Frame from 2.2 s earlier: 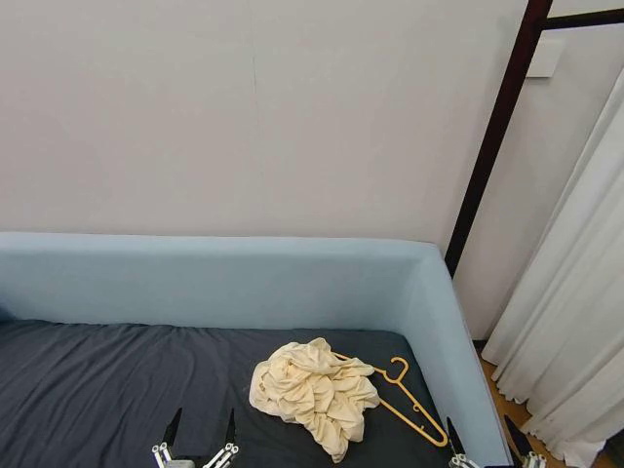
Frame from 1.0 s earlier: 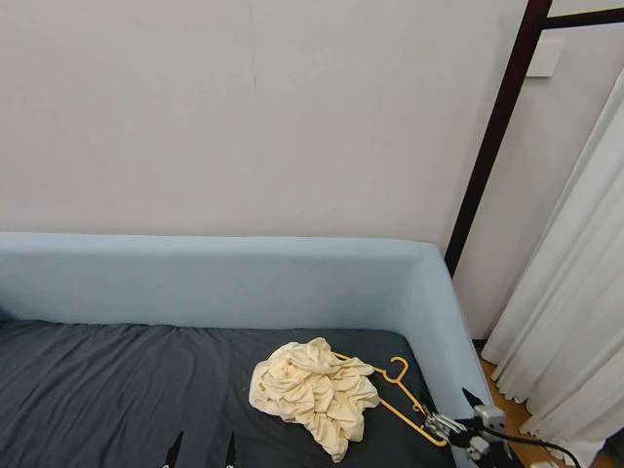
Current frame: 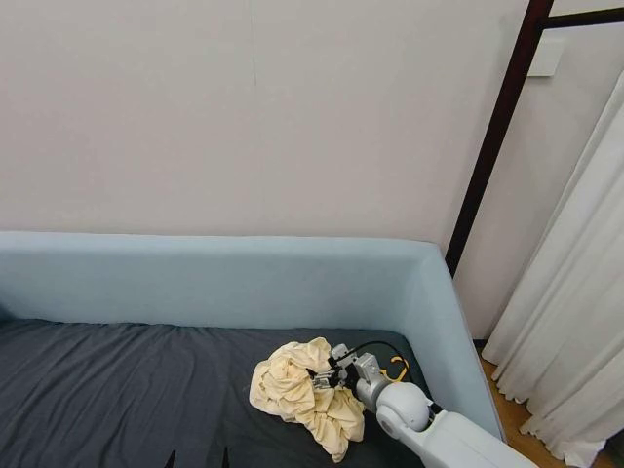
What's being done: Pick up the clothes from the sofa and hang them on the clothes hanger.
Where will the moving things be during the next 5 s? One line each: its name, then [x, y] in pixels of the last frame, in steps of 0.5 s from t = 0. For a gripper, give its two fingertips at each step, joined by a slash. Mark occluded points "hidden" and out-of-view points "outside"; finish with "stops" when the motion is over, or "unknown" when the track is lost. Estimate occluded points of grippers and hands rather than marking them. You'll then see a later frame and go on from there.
pale yellow shirt: [314, 392] [314, 392] [314, 392] [313, 391] [310, 382] [304, 364] [280, 331] [259, 340] [277, 409] [283, 414] [284, 415]
robot's left gripper: [175, 455]/[223, 450] [171, 456]/[219, 450] [170, 455]/[218, 449] [168, 455]/[215, 448] [166, 451]/[213, 443] [158, 447]/[206, 437] [146, 445]/[194, 431] [140, 450]/[189, 434] [157, 445]/[204, 434] [164, 432]/[209, 429] [165, 422]/[209, 421]
robot's right gripper: [335, 349]/[310, 367] [319, 355]/[299, 373] [310, 359]/[303, 365] [312, 348]/[312, 348] [305, 308]/[305, 308] [289, 245]/[289, 246] [235, 175]/[234, 175] [240, 198]/[240, 198] [322, 377]/[322, 377] [356, 401]/[356, 402] [374, 428]/[366, 444]

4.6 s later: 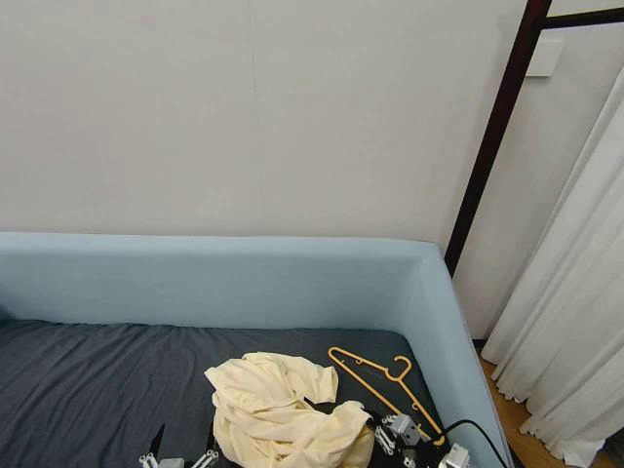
robot's left gripper: [164, 429]/[209, 426] [165, 420]/[209, 420] [158, 421]/[202, 421] [172, 398]/[210, 411] [215, 408]/[238, 437] [231, 389]/[253, 415] [237, 394]/[254, 414] [246, 399]/[251, 405] [244, 404]/[244, 405] [237, 410]/[237, 410] [238, 410]/[238, 411]
robot's right gripper: [362, 409]/[361, 410] [378, 431]/[367, 456] [407, 422]/[395, 464] [408, 393]/[378, 411] [401, 401]/[369, 416] [401, 410]/[369, 425] [403, 402]/[372, 417] [403, 403]/[372, 418] [395, 410]/[362, 413] [363, 423]/[333, 435] [357, 436]/[336, 446]

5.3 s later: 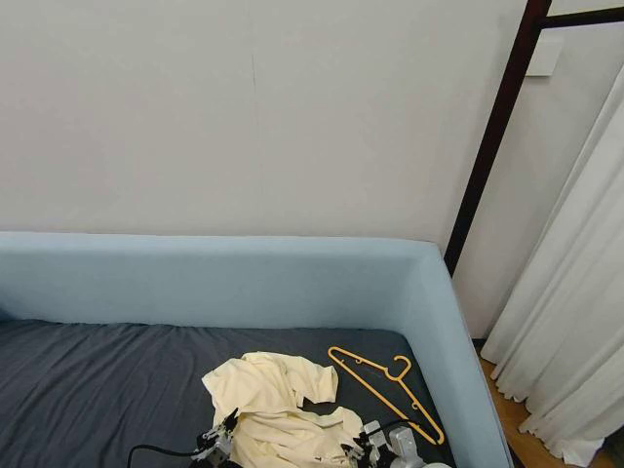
pale yellow shirt: [284, 416] [285, 416] [290, 410] [291, 382] [294, 353] [297, 324] [284, 339] [270, 367] [267, 396] [267, 405] [269, 406]
robot's left gripper: [237, 411]/[237, 411] [237, 410]/[237, 410] [230, 367]/[230, 367] [214, 296]/[215, 296] [163, 215]/[164, 215] [161, 204]/[161, 204] [120, 196]/[120, 196] [149, 272]/[149, 272] [164, 315]/[164, 315] [167, 322]/[167, 322] [169, 328]/[169, 328]
robot's right gripper: [355, 440]/[344, 445] [352, 449]/[352, 449] [366, 394]/[366, 394] [383, 310]/[382, 310] [400, 227]/[400, 227] [408, 193]/[407, 193] [398, 192]/[398, 192] [360, 279]/[360, 279] [341, 353]/[341, 353] [351, 389]/[347, 392] [389, 377]/[368, 384]

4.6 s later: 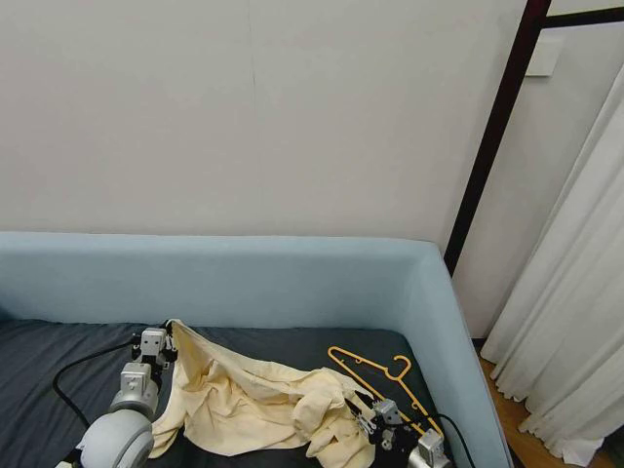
orange clothes hanger: [389, 392] [389, 392] [389, 392] [389, 392] [389, 392] [389, 392] [392, 386] [393, 371] [365, 377] [324, 399] [298, 396]
robot's left gripper: [167, 322]/[168, 322] [170, 329]/[170, 329] [188, 333]/[188, 333] [189, 336]/[189, 336] [188, 336]/[188, 336] [190, 336]/[190, 336] [191, 337]/[191, 337] [193, 330]/[193, 330] [194, 315]/[194, 315] [204, 330]/[204, 330] [216, 335]/[216, 335]
robot's right gripper: [355, 392]/[348, 397] [393, 375]/[371, 382] [408, 383]/[382, 393] [419, 382]/[394, 389] [416, 388]/[393, 393] [407, 391]/[400, 393] [408, 392]/[406, 393] [427, 361]/[426, 361] [386, 372]/[384, 373] [341, 404]/[339, 405] [327, 391]/[325, 392]

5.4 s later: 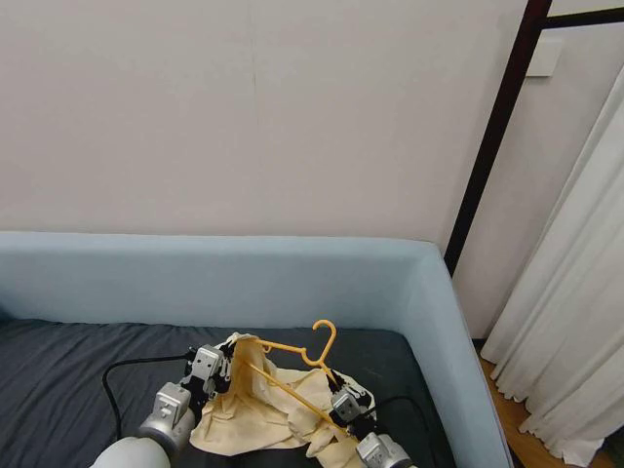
pale yellow shirt: [278, 408] [276, 405] [274, 400] [274, 395] [275, 394] [277, 394] [278, 394] [278, 396] [273, 400] stops
orange clothes hanger: [304, 376] [294, 376] [297, 368] [306, 359] [316, 355] [326, 352] [324, 348] [318, 346] [301, 348] stops
robot's left gripper: [232, 343]/[232, 343] [245, 318]/[245, 318] [282, 326]/[282, 326] [308, 327]/[308, 327] [338, 344]/[338, 345] [333, 367]/[334, 368] [303, 381]/[323, 400] [258, 315]/[290, 345] [246, 310]/[270, 344] [240, 308]/[255, 346] [257, 310]/[268, 346]
robot's right gripper: [332, 374]/[331, 375] [326, 375]/[325, 377] [329, 366]/[327, 368] [333, 360]/[331, 361] [356, 355]/[355, 356] [351, 353]/[349, 355] [357, 345]/[355, 347] [352, 340]/[351, 342] [330, 340]/[329, 342] stops

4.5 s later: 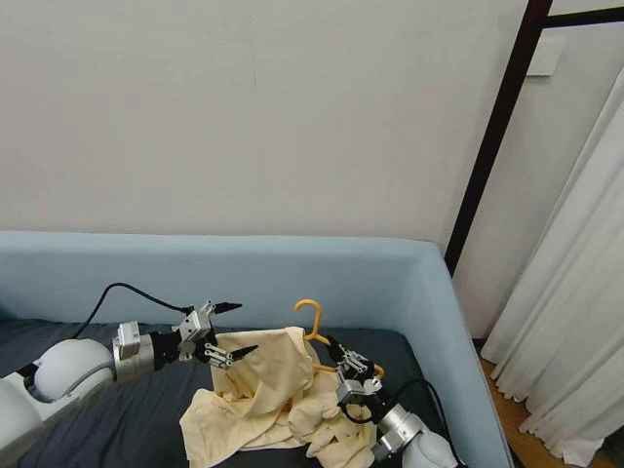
pale yellow shirt: [273, 400] [272, 401] [272, 403] [272, 405] [272, 406] [270, 405] [268, 406] [269, 410] stops
orange clothes hanger: [301, 349] [298, 350] [295, 352] [295, 354] [292, 355] [282, 352] [267, 354] [258, 369] [249, 384] [251, 383] [253, 381]
robot's left gripper: [240, 308]/[255, 346] [257, 310]/[268, 346] [268, 321]/[276, 356] [277, 344]/[279, 360] [279, 357]/[279, 359] [267, 352]/[267, 353] [243, 351]/[243, 351] [223, 370]/[223, 371] [230, 386]/[230, 386] [233, 384]/[234, 384] [236, 382]/[236, 383]
robot's right gripper: [329, 340]/[328, 341] [328, 340]/[327, 342] [326, 342]/[325, 343] [324, 345]/[323, 346] [324, 345]/[323, 346] [326, 341]/[317, 352] [358, 354]/[328, 374] [376, 394]/[341, 388] [369, 403]/[336, 392] [356, 402]/[332, 395] [337, 406]/[331, 404]

